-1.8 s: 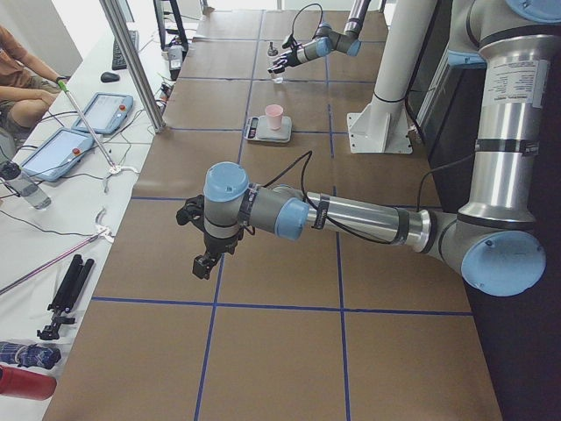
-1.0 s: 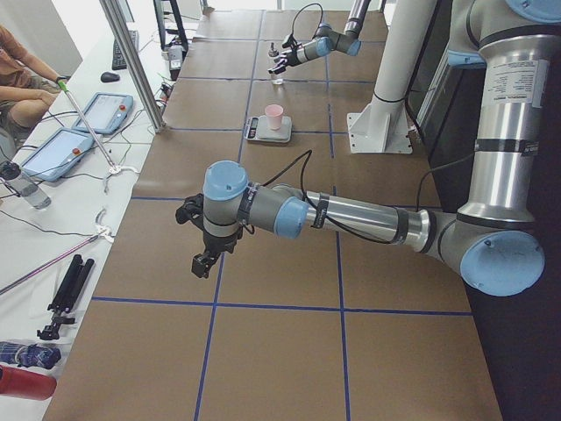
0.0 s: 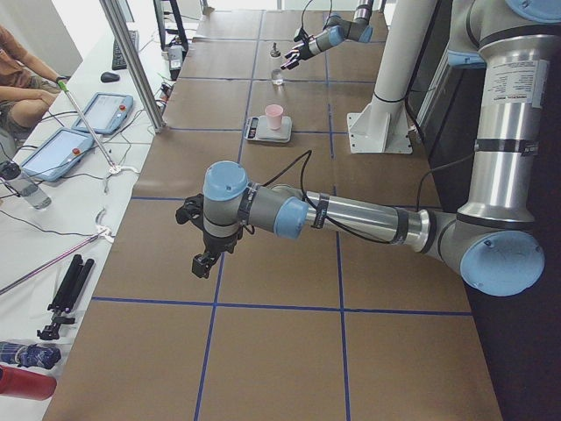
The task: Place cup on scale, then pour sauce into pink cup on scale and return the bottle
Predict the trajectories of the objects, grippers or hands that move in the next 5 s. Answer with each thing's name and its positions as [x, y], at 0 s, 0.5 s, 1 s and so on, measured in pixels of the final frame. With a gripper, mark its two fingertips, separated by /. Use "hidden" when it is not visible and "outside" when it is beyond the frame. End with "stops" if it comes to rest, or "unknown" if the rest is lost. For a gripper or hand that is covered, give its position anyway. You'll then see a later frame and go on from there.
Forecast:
robot's left gripper: [205, 275]/[229, 253] [206, 276]/[229, 253] [207, 277]/[230, 254] [208, 277]/[231, 254] [206, 275]/[229, 253] [206, 274]/[229, 252] [208, 278]/[231, 256] [226, 304]/[246, 279] [243, 322]/[259, 294] [244, 321]/[259, 292] [247, 314]/[261, 285]
robot's right gripper: [285, 71]/[288, 61] [297, 60]/[300, 49] [302, 33]/[305, 20] [297, 24]/[298, 9] [282, 18]/[282, 2] [269, 7]/outside outside [282, 4]/outside [279, 11]/[277, 3] [278, 15]/[276, 7] [279, 16]/[277, 10]

